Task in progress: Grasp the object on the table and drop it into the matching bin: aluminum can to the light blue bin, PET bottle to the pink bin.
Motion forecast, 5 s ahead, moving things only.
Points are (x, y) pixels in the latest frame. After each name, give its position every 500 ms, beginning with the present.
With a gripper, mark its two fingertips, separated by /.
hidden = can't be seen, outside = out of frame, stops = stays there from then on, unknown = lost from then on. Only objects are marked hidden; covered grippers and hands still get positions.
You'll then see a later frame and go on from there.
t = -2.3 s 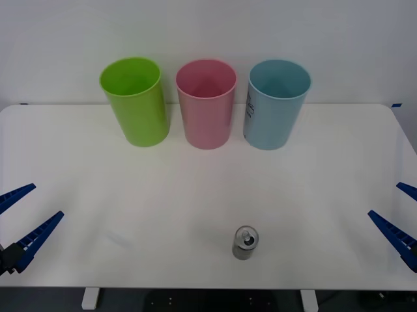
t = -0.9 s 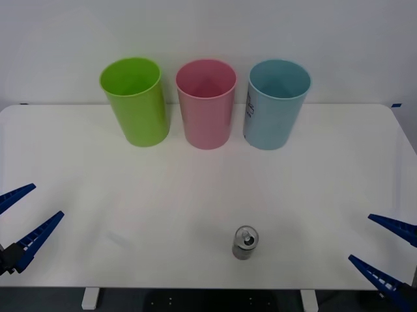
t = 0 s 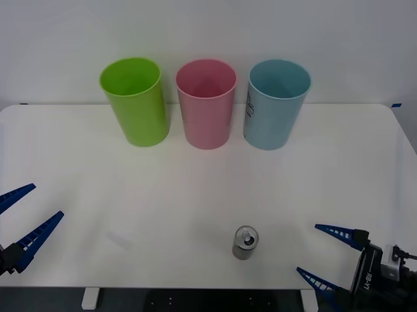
aluminum soda can: (245, 242) (245, 242) (245, 242) (245, 242) (245, 242) (246, 240) (249, 235) (256, 222) (265, 204) (284, 171) (304, 133)
robot's right gripper: (301, 267)/(318, 228) (276, 267)/(294, 228) (255, 263)/(274, 226) (241, 260)/(262, 224) (228, 252)/(250, 218) (231, 243)/(245, 222) (238, 232)/(240, 230) (242, 223)/(243, 221) (251, 199)/(253, 198) (269, 164)/(270, 162) (291, 124)/(293, 123)

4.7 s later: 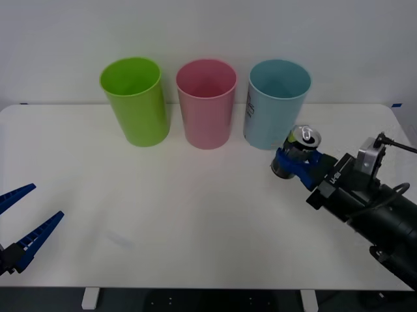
aluminum soda can: (296, 152) (312, 116) (311, 78) (305, 49) (295, 42) (291, 43) hidden hidden hidden hidden hidden
robot's right gripper: (281, 143)/(282, 142) (296, 107)/(298, 106) (299, 66)/(301, 65) (292, 44)/(294, 43) (284, 38)/(286, 37) (276, 41)/(288, 37) (267, 45)/(300, 33) (272, 55)/(305, 41) (283, 95)/(314, 74) (299, 144)/(330, 116) (317, 190)/(343, 157)

